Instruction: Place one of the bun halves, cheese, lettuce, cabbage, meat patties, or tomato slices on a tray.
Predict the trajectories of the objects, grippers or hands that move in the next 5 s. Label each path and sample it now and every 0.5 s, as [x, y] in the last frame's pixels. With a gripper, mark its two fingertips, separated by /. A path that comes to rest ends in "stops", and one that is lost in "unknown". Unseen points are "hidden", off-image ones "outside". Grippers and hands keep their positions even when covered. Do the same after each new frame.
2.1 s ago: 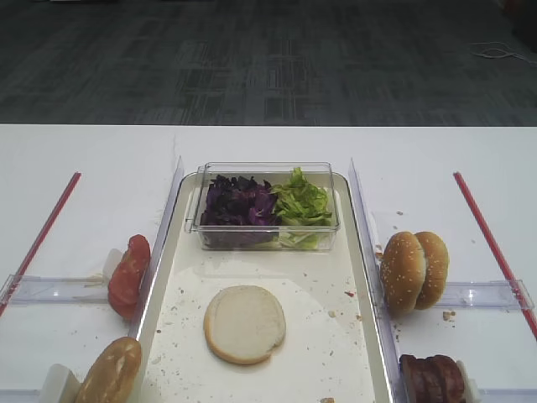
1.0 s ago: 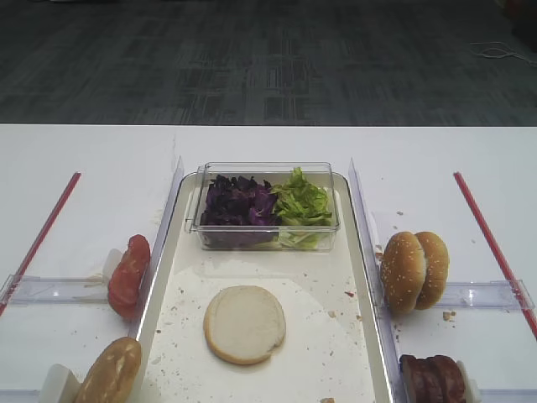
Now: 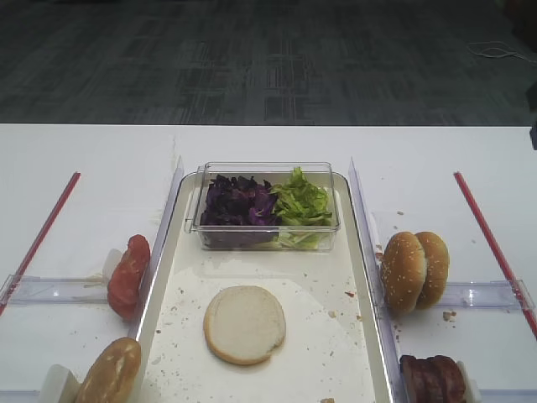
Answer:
robot's right gripper: outside [481, 156]/[529, 155] [463, 163]/[507, 162] [433, 163]/[475, 162] [362, 180]/[397, 172] [306, 201]/[339, 189] [296, 205]/[328, 192] [284, 188]/[316, 176] [281, 207]/[310, 195] [284, 221]/[312, 209] [290, 219]/[309, 211]

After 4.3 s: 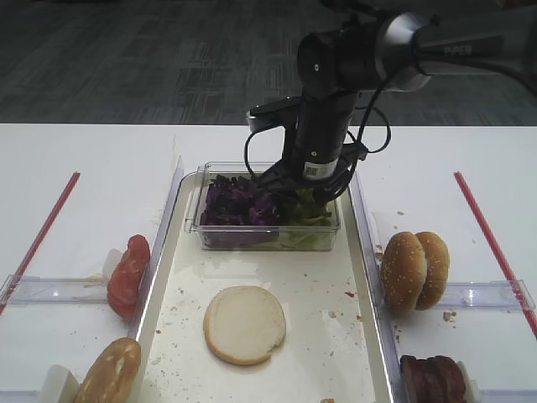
green lettuce leaf: [304, 202] [304, 204] [305, 207] [305, 200] [305, 186] [305, 173] [303, 154] [299, 149] [274, 160] [266, 202] [283, 248]
robot's right gripper: [284, 216]/[313, 204] [288, 220]/[310, 210] [293, 219]/[306, 213] [299, 216]/[304, 214] [302, 200]/[307, 198] [298, 172]/[303, 170] [298, 158]/[303, 156] [294, 157]/[299, 155] [273, 158]/[278, 156] [250, 199]/[256, 196] [279, 250]/[285, 247]

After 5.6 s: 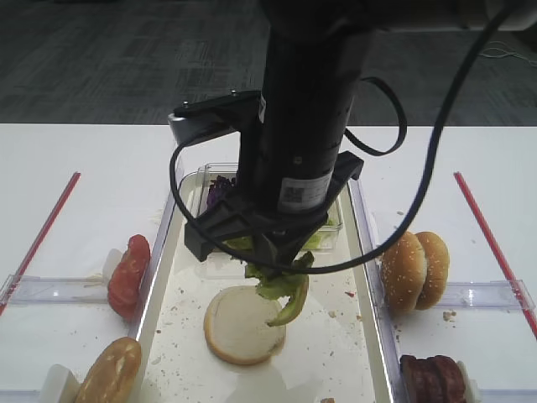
green lettuce leaf: [274, 275] [257, 302] [253, 312] [248, 321] [247, 324] [249, 323] [250, 322] [249, 319] stops
robot's right gripper: [263, 274]/[270, 270] [248, 299]/[253, 295] [232, 309]/[238, 306] [234, 317]/[239, 313] [239, 322]/[244, 318] [233, 326]/[246, 317] [213, 340]/[252, 310] [210, 344]/[257, 305] [219, 329]/[263, 288] [211, 251]/[254, 211] [211, 242]/[253, 203]

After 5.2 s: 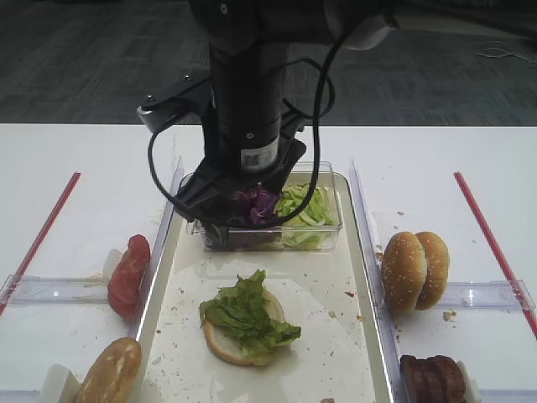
robot's right gripper: [220, 236]/[261, 197] [304, 184]/[345, 160] [395, 153]/[441, 139] [465, 143]/[515, 135] [472, 138]/[522, 132] [496, 131]/outside outside outside outside stops

